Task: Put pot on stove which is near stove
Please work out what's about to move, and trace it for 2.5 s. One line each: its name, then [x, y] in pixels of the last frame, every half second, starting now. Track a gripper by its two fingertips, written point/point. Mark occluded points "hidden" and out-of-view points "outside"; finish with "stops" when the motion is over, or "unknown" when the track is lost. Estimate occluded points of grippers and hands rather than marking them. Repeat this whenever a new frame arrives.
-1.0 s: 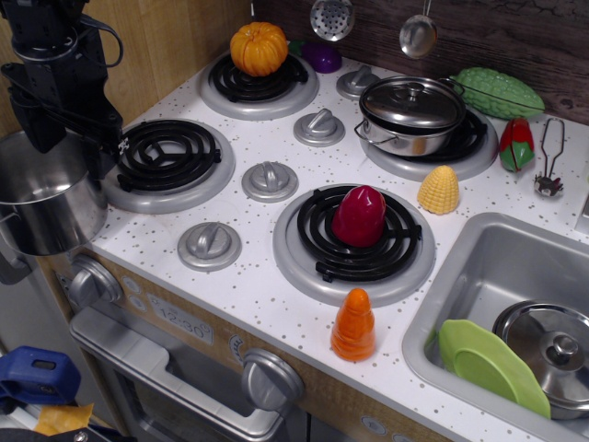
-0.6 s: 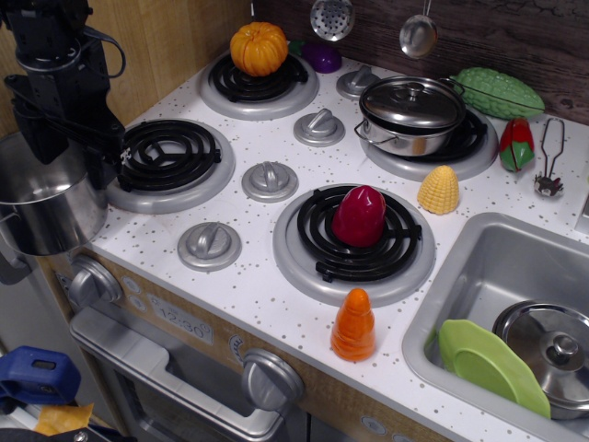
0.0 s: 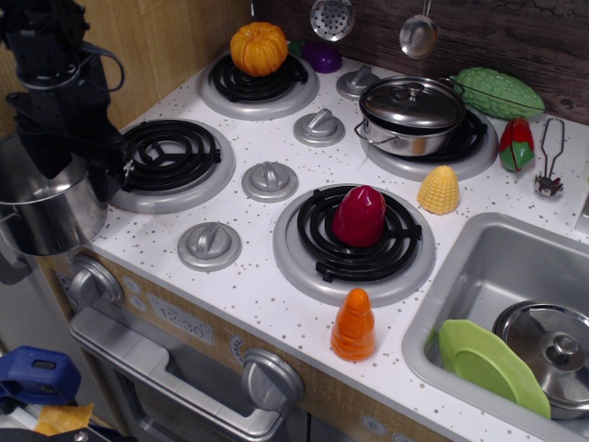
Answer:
open steel pot: [42, 192] [42, 192] [41, 193] [42, 165] [88, 144] [124, 127]
black gripper: [51, 178]/[104, 201] [55, 200]/[96, 218] [70, 215]/[85, 223] [74, 187]/[89, 195] [119, 166]/[134, 175] [155, 150]/[169, 158]

